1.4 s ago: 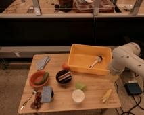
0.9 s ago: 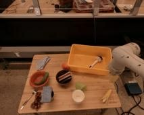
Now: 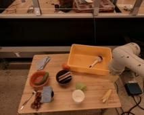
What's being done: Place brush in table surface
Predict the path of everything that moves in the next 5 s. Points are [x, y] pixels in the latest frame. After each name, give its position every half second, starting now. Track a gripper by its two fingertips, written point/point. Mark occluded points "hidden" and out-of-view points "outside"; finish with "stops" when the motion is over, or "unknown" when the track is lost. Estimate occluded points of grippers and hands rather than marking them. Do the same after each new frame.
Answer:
robot's right gripper: [110, 81]/[107, 68] [110, 81]/[107, 68] [110, 81]/[107, 68] [110, 80]/[106, 67] [106, 67]/[102, 55] [100, 55]/[95, 43] [100, 55]/[94, 44] [96, 62]/[90, 52] [93, 70]/[86, 61] [93, 71]/[86, 63] [93, 71]/[86, 63]

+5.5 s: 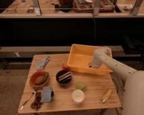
white dish brush with black bristles: [96, 62] [96, 62] [96, 62] [97, 63] [97, 64] [99, 62] hidden hidden hidden hidden [68, 40]
robot's right gripper: [95, 72]/[88, 64] [96, 72]/[89, 65] [94, 70]/[91, 66] [93, 68]/[92, 68] [93, 68]/[93, 68] [96, 66]/[95, 65] [100, 59]/[99, 59] [95, 51]/[95, 50] [83, 44]/[83, 43] [71, 41]/[70, 40] [64, 41]/[63, 41]

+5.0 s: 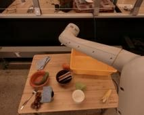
white dish brush with black bristles: [68, 40] [68, 40] [68, 40] [64, 42] [61, 44] [59, 46] [56, 50] [52, 55] [51, 59] [53, 63] [54, 64]
robot's right gripper: [64, 41]/[63, 41] [64, 41]/[63, 41] [64, 41]/[63, 41] [58, 43]/[57, 43] [54, 46]/[53, 45] [54, 49]/[53, 48] [51, 55]/[50, 54] [49, 59]/[49, 59] [49, 63]/[48, 62] [52, 66]/[51, 65] [52, 67]/[52, 66]

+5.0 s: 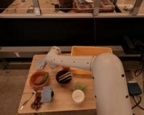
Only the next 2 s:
white dish brush with black bristles: [54, 64] [54, 64] [54, 64] [55, 68] [55, 72]
robot's right gripper: [52, 67]/[52, 66] [53, 66]/[52, 66] [56, 68]/[48, 64] [58, 67]/[46, 61] [58, 67]/[45, 61]

